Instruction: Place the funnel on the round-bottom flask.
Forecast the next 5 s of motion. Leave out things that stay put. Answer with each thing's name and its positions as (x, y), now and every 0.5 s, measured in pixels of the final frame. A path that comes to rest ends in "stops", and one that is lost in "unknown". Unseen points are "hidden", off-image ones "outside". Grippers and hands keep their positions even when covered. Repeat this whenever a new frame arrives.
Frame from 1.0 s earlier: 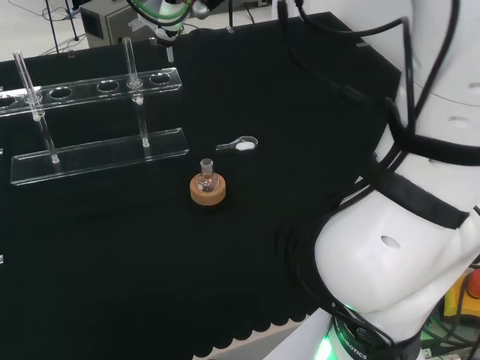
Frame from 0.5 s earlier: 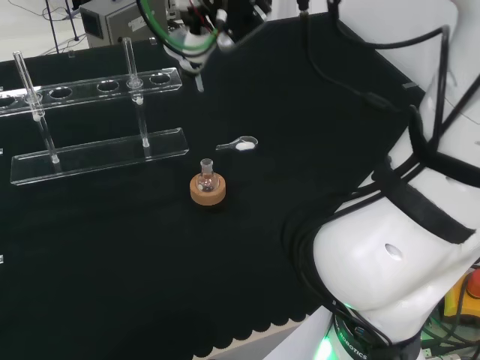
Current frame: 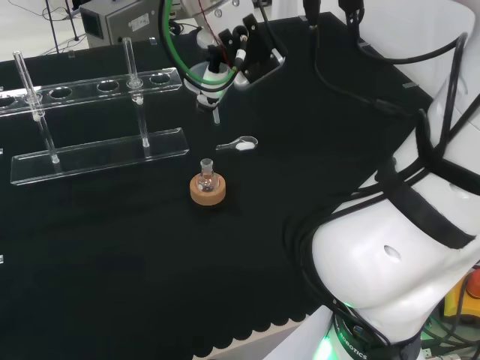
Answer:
translucent plastic funnel: (209, 89) (207, 106) (205, 115) (203, 124) (203, 129) (203, 132) (203, 135) (203, 139) (203, 142) (203, 145) (203, 147)
robot's hand: (211, 89) (209, 106) (207, 117) (205, 123) (204, 131) (203, 133) (205, 135) (203, 139) (204, 144) (204, 146) (212, 143)

